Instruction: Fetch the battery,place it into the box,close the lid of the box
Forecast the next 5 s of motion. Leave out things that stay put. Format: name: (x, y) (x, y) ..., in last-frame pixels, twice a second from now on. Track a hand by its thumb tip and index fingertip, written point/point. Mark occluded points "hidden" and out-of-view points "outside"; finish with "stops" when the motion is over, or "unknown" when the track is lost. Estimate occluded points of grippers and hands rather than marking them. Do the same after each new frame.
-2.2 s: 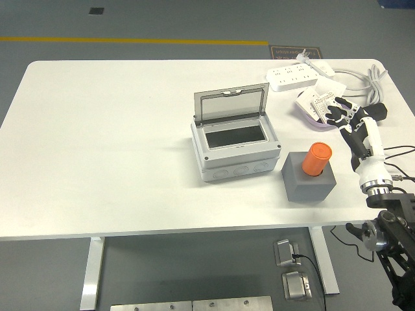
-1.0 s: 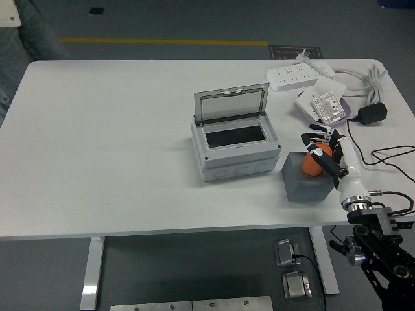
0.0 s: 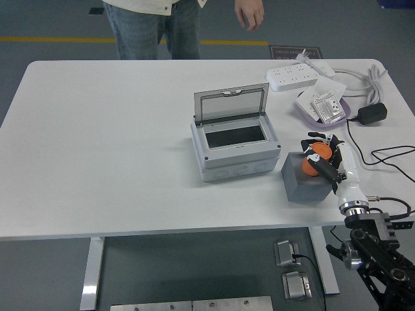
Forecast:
orange cylindrical battery: (316, 160) (315, 161) (318, 161) (320, 160) (320, 158) (322, 154) (313, 140) (305, 108) (278, 115) (254, 122) (246, 119)
black and white robot hand: (303, 142)/(308, 134) (302, 147)/(305, 137) (305, 148)/(306, 139) (307, 148)/(307, 141) (307, 145)/(307, 139) (307, 140)/(307, 133) (292, 129)/(289, 122) (283, 110)/(279, 100) (258, 121)/(254, 111) (233, 130)/(230, 121) (228, 128)/(223, 118)
human hand on the left: outside outside outside outside (121, 27)/(116, 32) (143, 36)/(138, 41) (145, 37)/(140, 42) stops
human hand on the right: (243, 27)/(250, 30) (257, 36)/(262, 41) (247, 33)/(250, 37) (237, 19)/(238, 23) (231, 12)/(230, 16) (235, 17)/(236, 21) (234, 19)/(233, 24) (236, 18)/(235, 23) (235, 18)/(233, 23) (237, 19)/(237, 23) (238, 19)/(239, 24)

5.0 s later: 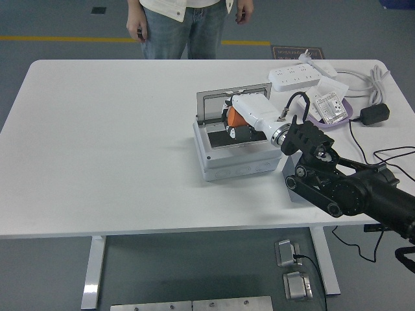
orange cylindrical battery: (246, 119) (246, 120) (243, 118) (246, 130) (244, 135) (243, 140) (241, 144) (242, 147) stops
tinted transparent lid: (233, 104) (233, 104) (233, 104) (233, 104) (234, 105) (234, 106) (235, 108) (237, 110) stops
black and white robot hand: (228, 128)/(223, 118) (226, 128)/(224, 120) (222, 126)/(220, 117) (222, 137)/(224, 127) (217, 132)/(222, 123) (223, 119)/(229, 112) (233, 98)/(239, 94) (238, 63)/(247, 63) (230, 77)/(242, 69) (217, 89)/(233, 75) (214, 98)/(232, 90)
human hand on the left: (145, 37)/(141, 42) (145, 38)/(141, 43) (148, 37)/(145, 42) (178, 70)/(176, 98) (194, 114)/(192, 139) (197, 119)/(195, 144) (197, 120)/(195, 144) (198, 123)/(196, 147) stops
human hand on the right: (238, 19)/(239, 24) (237, 19)/(236, 25) (239, 23)/(242, 27) (255, 77)/(268, 92) (261, 95)/(274, 114) (262, 97)/(274, 119) (265, 101)/(274, 124) (268, 107)/(276, 128) stops

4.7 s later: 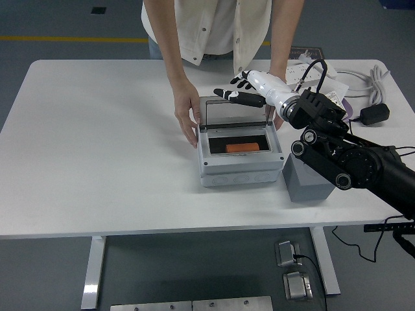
tinted transparent lid: (237, 111) (237, 111) (238, 117) (238, 122) (238, 136) (242, 153) stops
black and white robot hand: (214, 91)/(231, 82) (215, 102)/(233, 95) (216, 105)/(236, 100) (216, 111)/(239, 108) (214, 121)/(239, 117) (213, 127)/(238, 122) (227, 112)/(252, 108) (271, 56)/(290, 63) (350, 0)/(338, 21) (360, 23)/(345, 33) (352, 43)/(337, 51)
human hand on the left: (198, 123)/(196, 147) (198, 123)/(196, 147) (198, 123)/(196, 147) (199, 123)/(196, 147) (200, 123)/(196, 148) (200, 123)/(196, 148) (181, 105)/(177, 130) (71, 40)/(87, 41) (26, 73)/(19, 76) outside outside
human hand on the right: (268, 108)/(276, 129) (268, 108)/(276, 130) (268, 108)/(276, 130) (268, 107)/(276, 130) (267, 103)/(278, 127) (268, 103)/(280, 127) (268, 110)/(280, 133) (180, 49)/(184, 55) outside outside outside

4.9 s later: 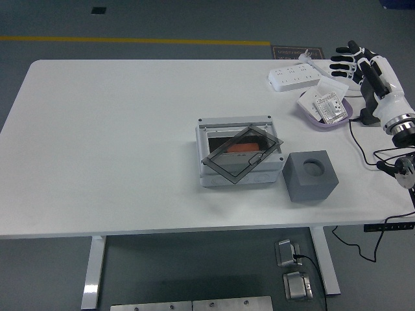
black and white robot hand: (351, 42)/(336, 50) (357, 49)/(340, 54) (352, 51)/(334, 57) (346, 54)/(329, 60) (339, 58)/(326, 63) (332, 72)/(329, 59) (330, 73)/(333, 55) (335, 69)/(339, 54) (335, 62)/(339, 54) (332, 62)/(336, 55) (331, 61)/(334, 55)

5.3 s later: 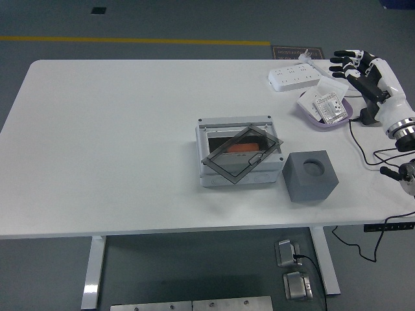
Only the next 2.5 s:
black and white robot hand: (331, 60)/(334, 53) (333, 57)/(336, 51) (331, 57)/(335, 51) (326, 61)/(331, 54) (319, 69)/(322, 63) (316, 76)/(320, 69)

